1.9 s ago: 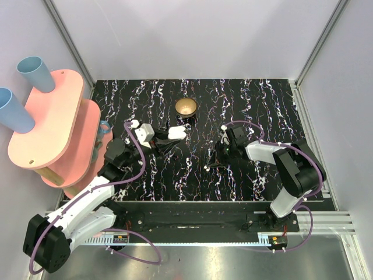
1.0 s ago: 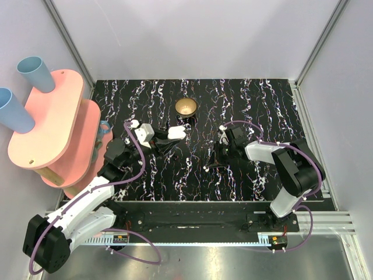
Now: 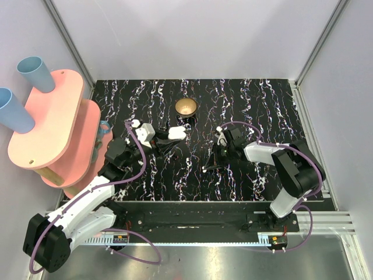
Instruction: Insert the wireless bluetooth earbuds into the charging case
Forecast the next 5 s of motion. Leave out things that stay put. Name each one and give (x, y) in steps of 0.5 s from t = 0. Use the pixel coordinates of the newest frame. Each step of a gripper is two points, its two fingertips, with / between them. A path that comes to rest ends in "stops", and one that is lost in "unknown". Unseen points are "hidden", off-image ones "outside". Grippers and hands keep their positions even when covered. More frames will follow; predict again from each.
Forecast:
white charging case: (177, 133) (177, 133) (180, 137) (184, 142) (186, 144) (187, 145) (188, 146) (188, 147) (187, 145) (186, 142) (184, 138)
white earbud: (204, 169) (203, 150) (204, 141) (204, 137) (198, 147) (194, 148) (193, 149) (192, 149) (192, 148) (191, 144) (189, 140)
robot's left gripper: (178, 133)/(181, 138) (178, 133)/(181, 138) (180, 135)/(182, 140) (185, 142)/(187, 147) (188, 144)/(189, 150) (189, 146)/(189, 151) (190, 146)/(191, 152) (190, 147)/(191, 153) (190, 146)/(191, 151) (190, 143)/(191, 149) (186, 137)/(188, 143)
robot's right gripper: (206, 168)/(206, 168) (204, 151)/(204, 151) (208, 133)/(208, 133) (207, 137)/(207, 137) (200, 147)/(200, 147) (197, 148)/(197, 148) (196, 147)/(196, 147) (196, 149)/(196, 149) (195, 150)/(195, 145) (197, 148)/(198, 138) (195, 122)/(210, 107)

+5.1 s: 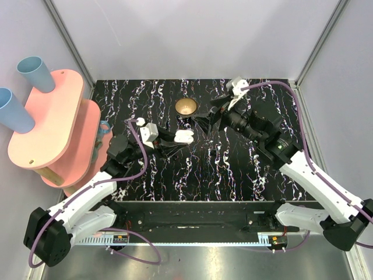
white charging case: (184, 136) (183, 136) (183, 136) (183, 136) (182, 136) (183, 135) (190, 131) (196, 135) stops
robot's left gripper: (186, 137)/(187, 142) (185, 136)/(187, 142) (185, 136)/(187, 141) (185, 135)/(187, 140) (185, 135)/(187, 140) (184, 132)/(186, 137) (190, 132)/(193, 134) (196, 137)/(199, 137) (201, 138)/(204, 137) stops
robot's right gripper: (193, 116)/(210, 102) (185, 117)/(201, 112) (181, 120)/(198, 116) (180, 123)/(196, 118) (181, 129)/(196, 122) (189, 124)/(207, 119) (206, 115)/(226, 116) (210, 117)/(230, 120) stops

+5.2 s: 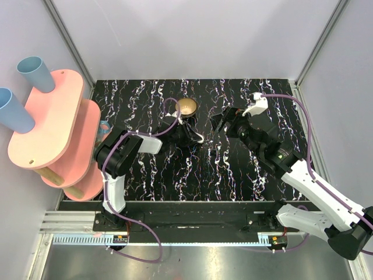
black charging case: hidden hidden hidden (163, 125) (163, 125) (163, 125) (163, 125) (162, 125) (161, 125) (175, 118) (187, 129)
robot's left gripper: (198, 140)/(201, 138) (195, 142)/(199, 139) (183, 144)/(189, 142) (159, 130)/(167, 129) (157, 127)/(167, 126) (157, 124)/(167, 124) (157, 126)/(166, 126) (158, 125)/(165, 126) (154, 126)/(161, 127) (169, 116)/(176, 122) (182, 128)/(186, 136)
robot's right gripper: (211, 116)/(229, 119) (211, 116)/(229, 119) (209, 118)/(228, 121) (209, 118)/(228, 121) (209, 119)/(228, 122) (209, 120)/(227, 122) (209, 121)/(227, 123) (209, 122)/(227, 125) (217, 118)/(233, 125) (203, 124)/(216, 129) (198, 123)/(207, 125)

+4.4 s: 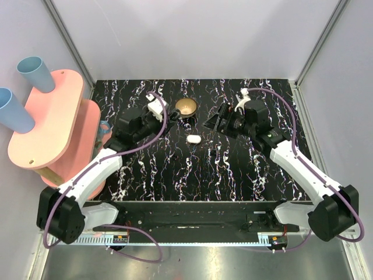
black charging case: (173, 117) (187, 129) (191, 129) (193, 131) (193, 131) (196, 128) (198, 126) stops
robot's left gripper: (168, 115)/(175, 121) (181, 127)/(186, 136) (185, 127)/(189, 136) (187, 128)/(192, 137) (188, 128)/(192, 138) (187, 125)/(194, 138) (177, 114)/(189, 132) (185, 111)/(188, 128) (190, 116)/(190, 131) (197, 121)/(197, 130) (199, 122)/(199, 127)
robot's right gripper: (204, 124)/(217, 129) (198, 123)/(208, 125) (195, 127)/(202, 129) (193, 130)/(198, 130) (194, 132)/(196, 132) (195, 129)/(198, 129) (199, 128)/(201, 126) (203, 126)/(205, 122) stops

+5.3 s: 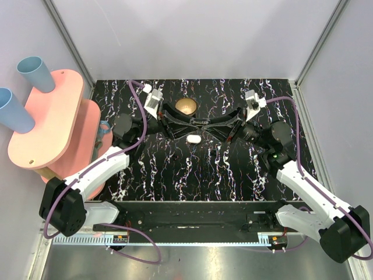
black charging case: (199, 123) (194, 121) (190, 120) (189, 118) stops
robot's left gripper: (199, 121)/(199, 126) (194, 121)/(196, 126) (189, 117)/(192, 123) (188, 115)/(191, 121) (189, 116)/(192, 121) (189, 116)/(192, 121) (188, 116)/(191, 121) (188, 116)/(194, 127) (189, 113)/(193, 120) stops
robot's right gripper: (203, 127)/(204, 121) (201, 120)/(208, 114) (194, 116)/(200, 122) (192, 116)/(195, 121) (192, 114)/(194, 120) (193, 115)/(194, 120) (193, 115)/(194, 119) stops

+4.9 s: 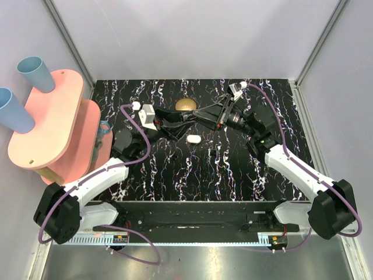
black charging case: (189, 116) (189, 116) (189, 116) (189, 116) (189, 116) (189, 116) (191, 118) (192, 120) (194, 123) (193, 126) (191, 128)
robot's left gripper: (190, 111)/(195, 120) (193, 114)/(195, 119) (192, 113)/(196, 119) (192, 112)/(196, 119) (193, 113)/(196, 119) (194, 114)/(197, 119) (195, 116)/(198, 121) (196, 121)/(198, 126) (198, 121)/(199, 126) (198, 128)/(199, 133) (194, 131)/(196, 136)
robot's right gripper: (194, 113)/(193, 117) (194, 113)/(193, 117) (193, 113)/(193, 117) (193, 113)/(192, 117) (194, 113)/(193, 117) (194, 113)/(193, 117) (197, 115)/(200, 119) (201, 121)/(208, 117) (201, 125)/(208, 120) (200, 120)/(208, 116) (200, 117)/(207, 113)

